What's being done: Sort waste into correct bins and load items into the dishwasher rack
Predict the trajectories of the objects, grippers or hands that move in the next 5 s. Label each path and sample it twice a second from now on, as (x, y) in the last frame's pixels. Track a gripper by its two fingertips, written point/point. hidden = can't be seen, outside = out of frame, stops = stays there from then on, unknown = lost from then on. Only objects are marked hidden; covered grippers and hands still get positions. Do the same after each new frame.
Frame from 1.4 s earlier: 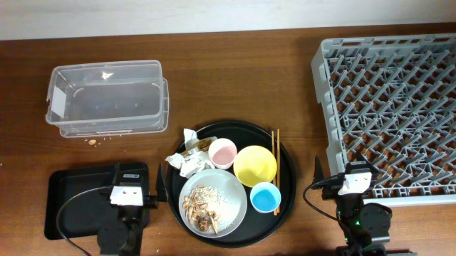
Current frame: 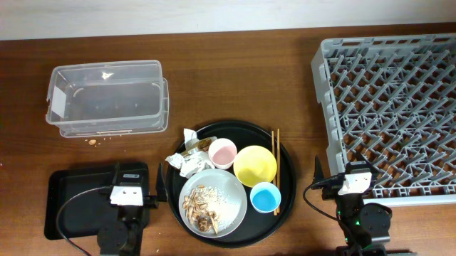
robot's left gripper: (119, 163)/(159, 164) (119, 163)/(159, 164) (119, 163)/(159, 164) (119, 163)/(159, 164) (119, 163)/(159, 164) (119, 163)/(159, 164) (119, 163)/(159, 164) (163, 161)/(195, 183) (170, 163)/(200, 198) (164, 144)/(196, 169) (164, 149)/(195, 168)

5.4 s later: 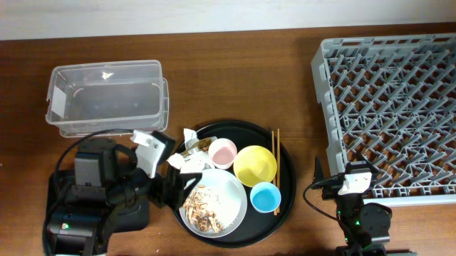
small crumpled white napkin: (183, 164) (183, 164) (183, 164) (183, 164) (183, 164) (185, 166) (184, 170) (179, 168) hidden hidden (109, 113)
robot's left gripper: (170, 154)/(200, 174) (162, 155)/(201, 170) (153, 153)/(192, 160) (149, 158)/(183, 157) (163, 160)/(186, 158) (168, 160)/(184, 159) (175, 164)/(175, 164) (172, 160)/(172, 160) (132, 87)/(132, 87) (80, 82)/(103, 69) (101, 105)/(138, 90)

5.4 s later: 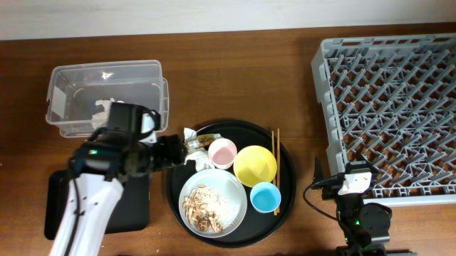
large crumpled white napkin: (197, 152) (197, 152) (198, 154) (197, 158) (194, 161) (187, 160) (146, 129) (106, 92) (121, 98) (133, 102) (134, 102)
robot's left gripper: (159, 160)/(187, 151) (179, 162)/(202, 152) (180, 168)/(201, 153) (183, 167)/(201, 153) (193, 162)/(193, 162) (191, 166)/(191, 166) (135, 119)/(135, 119) (107, 76)/(112, 72) (115, 84)/(150, 73) (158, 123)/(190, 125) (167, 137)/(192, 142)

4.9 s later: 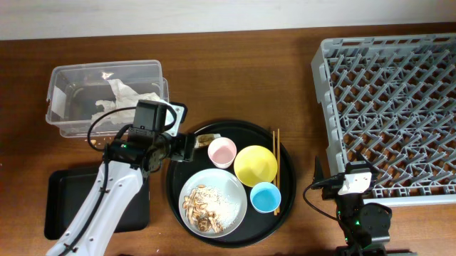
brown and gold wrapper: (196, 144) (196, 144) (196, 144) (199, 133) (163, 82) (136, 85) (126, 93) stops
robot's left gripper: (167, 136)/(194, 142) (181, 136)/(203, 145) (177, 141)/(196, 151) (185, 141)/(186, 141) (162, 95)/(162, 95) (108, 96)/(129, 87) (124, 93)/(147, 86) (189, 145)/(207, 144) (185, 149)/(205, 148) (108, 162)/(139, 141) (102, 166)/(132, 144)
robot's right gripper: (318, 157)/(356, 153) (318, 157)/(356, 153) (318, 157)/(356, 153) (318, 157)/(356, 153) (318, 157)/(356, 153) (318, 157)/(356, 153) (318, 157)/(356, 153) (318, 157)/(356, 153) (318, 157)/(356, 153) (318, 157)/(356, 153) (287, 176)/(315, 157)

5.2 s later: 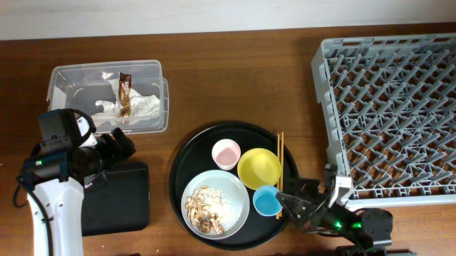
pink cup: (226, 154) (226, 154) (226, 154) (226, 154) (226, 154) (226, 154) (226, 155) (235, 145) (286, 95) (416, 57) (439, 56)
robot's right gripper: (278, 195)/(287, 179) (305, 181)/(296, 170) (299, 139)/(321, 135) (220, 154)/(257, 140) (197, 151)/(232, 137) (193, 161)/(219, 152) (202, 162)/(214, 158) (209, 158)/(209, 158) (256, 97)/(256, 97) (436, 47)/(436, 47) (455, 56)/(455, 56)

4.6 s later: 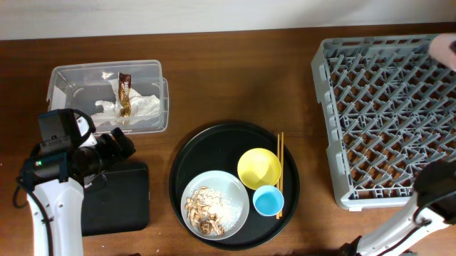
pink cup: (446, 50) (437, 58) (435, 61) (434, 67) (431, 76) (430, 84) stops
robot's right gripper: (453, 45)/(453, 45) (450, 59)/(450, 59) (446, 64)/(446, 64) (438, 68)/(438, 68) (448, 85)/(447, 88) outside (439, 65)/outside (294, 178)/(326, 174) (252, 208)/(269, 204) (250, 201)/(262, 199) (260, 201)/(260, 201)

